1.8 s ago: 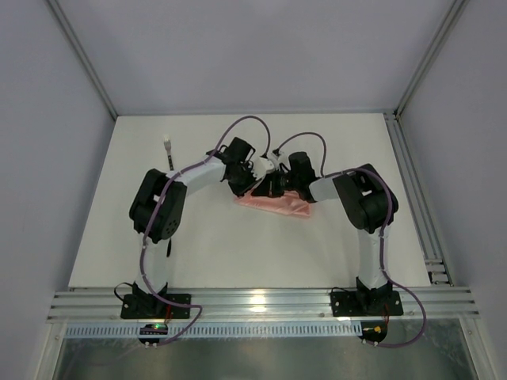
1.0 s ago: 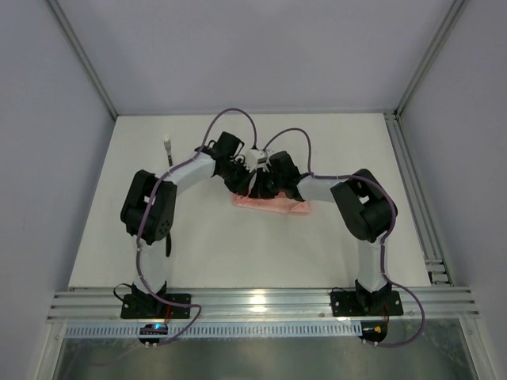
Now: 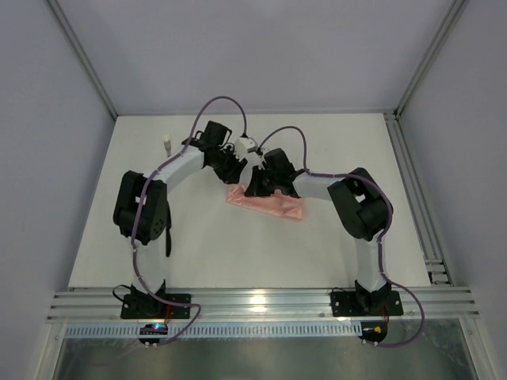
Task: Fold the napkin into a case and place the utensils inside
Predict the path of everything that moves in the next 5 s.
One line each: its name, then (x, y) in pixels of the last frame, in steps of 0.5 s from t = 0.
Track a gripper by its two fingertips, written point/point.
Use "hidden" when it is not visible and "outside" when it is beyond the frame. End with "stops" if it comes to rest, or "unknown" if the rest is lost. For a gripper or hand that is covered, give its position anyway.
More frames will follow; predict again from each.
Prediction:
pink napkin: (268, 202) (267, 204) (267, 204) (266, 204) (265, 204) (265, 204) (265, 205) (265, 205) (262, 200) (259, 198) (259, 196)
robot's left gripper: (235, 178)/(239, 182) (229, 190)/(233, 198) (232, 192)/(236, 198) (233, 188)/(235, 191) (231, 192)/(234, 197) (233, 196)/(234, 197) (232, 190)/(232, 190) (238, 192)/(238, 192) (236, 193)/(236, 193) (234, 195)/(235, 195) (234, 196)/(234, 197)
robot's right gripper: (246, 195)/(246, 195) (244, 198)/(244, 198) (244, 199)/(244, 199) (244, 199)/(244, 199) (243, 199)/(243, 199) (243, 200)/(243, 200) (243, 200)/(243, 200) (243, 199)/(243, 199) (238, 193)/(238, 193) stops

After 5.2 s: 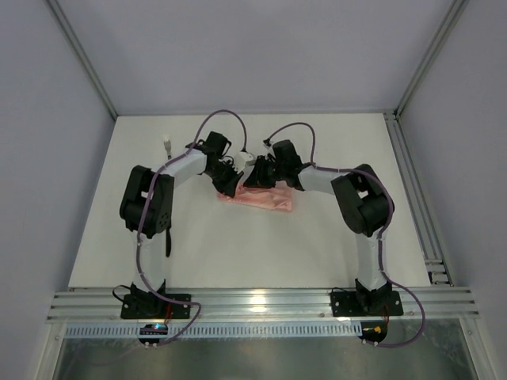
pink napkin: (259, 196) (258, 196) (255, 196) (252, 192) (248, 188) (245, 186) (245, 185) (245, 184) (243, 182) (244, 181) (248, 185)
robot's left gripper: (234, 196)/(234, 196) (233, 196)/(233, 196) (233, 196)/(233, 196) (233, 195)/(233, 196) (228, 190)/(228, 190) (222, 184)/(224, 186) (219, 182)/(222, 184) (228, 182)/(228, 183) (226, 184)/(226, 185) stops
robot's right gripper: (244, 186)/(247, 186) (242, 194)/(244, 195) (237, 195)/(239, 196) (236, 193)/(237, 194) (230, 189)/(230, 189) (229, 189)/(229, 189) (228, 188)/(228, 188) (225, 186)/(225, 186) (224, 184)/(224, 184) (225, 181)/(228, 182) (250, 175)/(255, 175)

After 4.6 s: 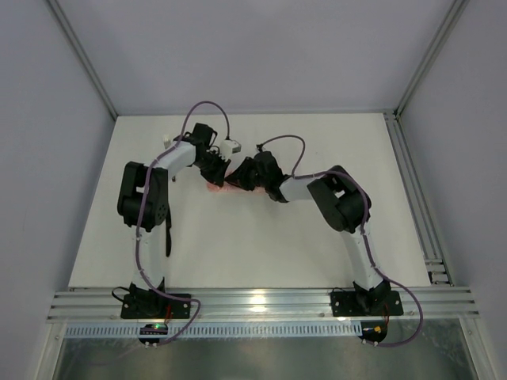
pink napkin: (244, 181) (248, 185) (253, 189) (259, 200) (263, 207) (264, 211) (262, 215) (261, 212) (270, 209) (281, 206) (283, 212)
robot's left gripper: (223, 186)/(223, 186) (223, 187)/(223, 187) (227, 191)/(227, 191) (231, 195)/(231, 196) (233, 198)/(233, 198) (233, 202)/(233, 202) (232, 205)/(232, 205) (230, 206)/(230, 207) (233, 208)/(233, 211) (231, 203)/(231, 206) (212, 179)/(213, 182)
robot's right gripper: (226, 180)/(229, 182) (254, 173)/(259, 173) (301, 119)/(329, 108) (280, 175)/(297, 170) (250, 190)/(263, 187) (238, 195)/(249, 194) (237, 203)/(243, 204) (238, 204)/(238, 204) (244, 206)/(244, 206) (255, 202)/(255, 202) (278, 189)/(278, 189)

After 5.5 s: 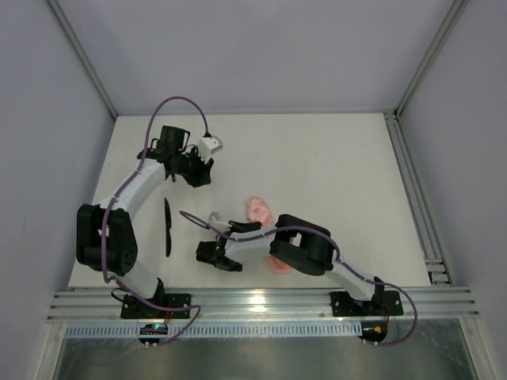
pink napkin: (268, 236) (267, 238) (266, 239) (265, 242) (263, 244) (263, 245) (264, 245) (264, 246) (264, 247) (267, 257) (264, 255)
robot's left gripper: (208, 180)/(211, 182) (247, 199)/(249, 204) (245, 200)/(249, 205) (252, 206)/(256, 214) (247, 215)/(248, 217) (247, 216)/(248, 217) (247, 216)/(248, 218) (245, 216)/(246, 219) (242, 210)/(244, 214) (238, 224)/(239, 227) (235, 219)/(238, 224)
robot's right gripper: (260, 223)/(260, 222) (256, 228)/(256, 228) (256, 228)/(256, 228) (256, 228)/(256, 228) (255, 229)/(258, 221) (241, 254)/(251, 238) (246, 251)/(263, 235) (258, 259)/(264, 253) (251, 257)/(262, 247) (247, 254)/(260, 241) (271, 272)/(274, 269)

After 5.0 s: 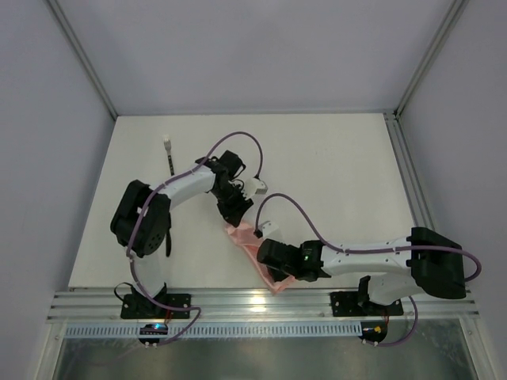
pink napkin: (265, 256) (254, 241) (250, 224) stops
metal fork with dark handle: (170, 158) (170, 158) (170, 158) (170, 158) (170, 158) (170, 158) (170, 158) (170, 158) (170, 158) (182, 163) (255, 188)
robot's left gripper: (235, 220)/(238, 226) (228, 204)/(231, 209) (222, 215)/(224, 218) (223, 217)/(226, 221) (223, 214)/(226, 220) (212, 185)/(221, 196) (163, 228)/(176, 236) (164, 196)/(177, 202) (170, 161)/(182, 164) (177, 169)/(177, 169) (248, 184)/(248, 184)
robot's right gripper: (270, 271)/(274, 269) (268, 253)/(271, 251) (262, 227)/(266, 225) (267, 231)/(271, 229) (277, 237)/(281, 236) (274, 224)/(280, 221) (273, 218)/(281, 214) (274, 215)/(282, 211) (275, 218)/(283, 214) (279, 218)/(287, 214) (306, 198)/(316, 196)

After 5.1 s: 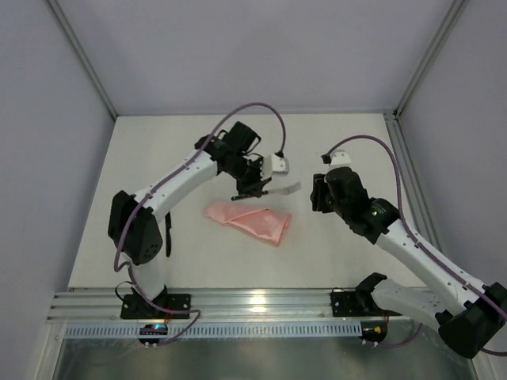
pink napkin: (251, 221) (251, 221) (251, 221) (250, 221) (250, 221) (250, 220) (250, 219) (249, 218) (248, 215) (245, 209) (242, 203)
metal fork with dark handle: (268, 192) (275, 217) (277, 226) (272, 227) (270, 225) (269, 224) (265, 221) (265, 218) (265, 215) (255, 209) (246, 204)
robot's left gripper: (260, 194)/(260, 195) (270, 223)/(270, 223) (270, 224)/(270, 225) (267, 225)/(266, 226) (267, 225)/(267, 226) (267, 225)/(266, 226) (270, 219)/(266, 230) (254, 197)/(256, 208) (207, 207)/(214, 212) (210, 215)/(210, 215) (207, 213)/(208, 213)
robot's right gripper: (312, 196)/(322, 195) (329, 202)/(339, 202) (320, 208)/(331, 207) (303, 233)/(313, 235) (297, 238)/(305, 240) (298, 237)/(298, 237) (298, 233)/(298, 233) (298, 229)/(298, 229) (295, 226)/(295, 226) (284, 220)/(284, 220) (276, 215)/(276, 215)

